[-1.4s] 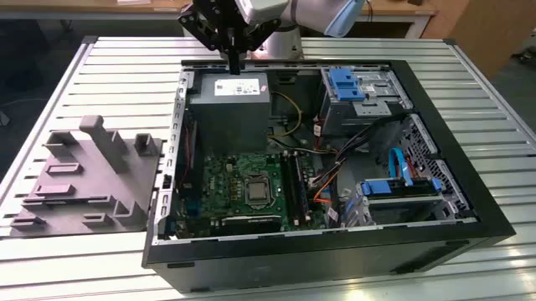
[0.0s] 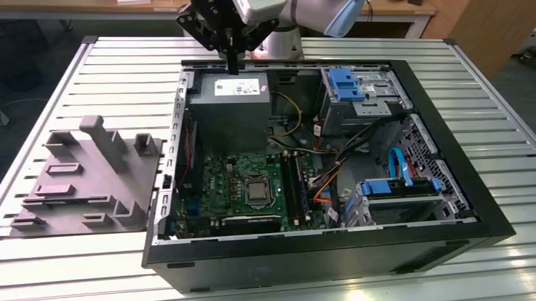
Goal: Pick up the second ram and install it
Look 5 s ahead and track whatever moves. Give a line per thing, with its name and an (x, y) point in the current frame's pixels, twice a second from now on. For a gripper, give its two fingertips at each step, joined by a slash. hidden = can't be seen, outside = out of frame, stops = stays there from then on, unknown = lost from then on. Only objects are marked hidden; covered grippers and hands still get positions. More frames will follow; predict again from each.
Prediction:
gripper: (238, 81)/(238, 81) (233, 81)/(233, 81) (226, 81)/(225, 81) (217, 82)/(217, 82) (208, 82)/(208, 82) (199, 83)/(199, 83) (189, 83)/(189, 83) (180, 84)/(180, 84) (170, 84)/(169, 84) (158, 84)/(158, 84) (145, 85)/(145, 85)

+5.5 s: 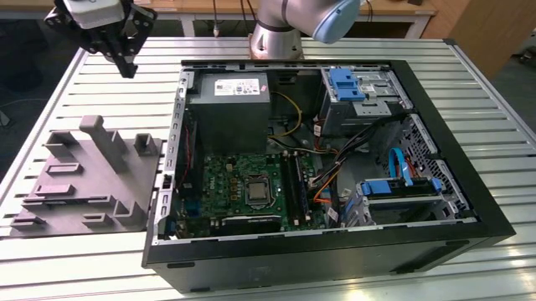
gripper: (133, 85)/(133, 85) (123, 85)/(122, 85) (114, 86)/(114, 86) (107, 86)/(107, 86) (101, 87)/(101, 87) (94, 88)/(94, 88) (86, 89)/(86, 89) (79, 90)/(79, 90) (75, 92)/(75, 92) (71, 94)/(70, 94) (67, 96)/(67, 96)

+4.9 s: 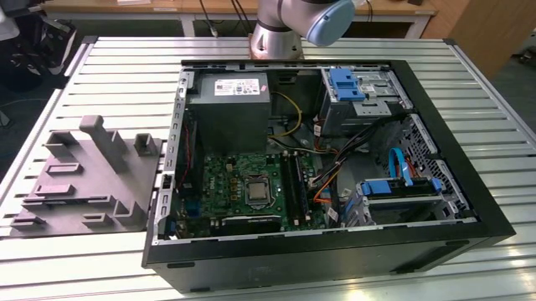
gripper: (67, 96)/(67, 96) (66, 99)/(66, 99) (66, 101)/(66, 101) (65, 104)/(65, 104) (65, 107)/(65, 107) (65, 110)/(65, 110) (65, 114)/(64, 114) (64, 117)/(64, 117) (64, 121)/(63, 121) (63, 124)/(63, 124) (63, 127)/(63, 127)

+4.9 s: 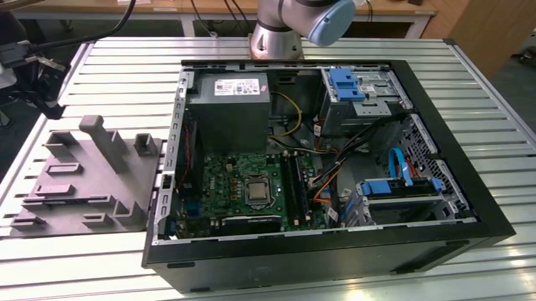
gripper: (63, 126)/(63, 126) (63, 129)/(63, 129) (61, 133)/(61, 133) (60, 136)/(60, 136) (58, 140)/(58, 140) (57, 144)/(57, 144) (55, 148)/(55, 148) (54, 153)/(54, 153) (53, 158)/(52, 158) (51, 162)/(51, 162) (50, 167)/(50, 167)

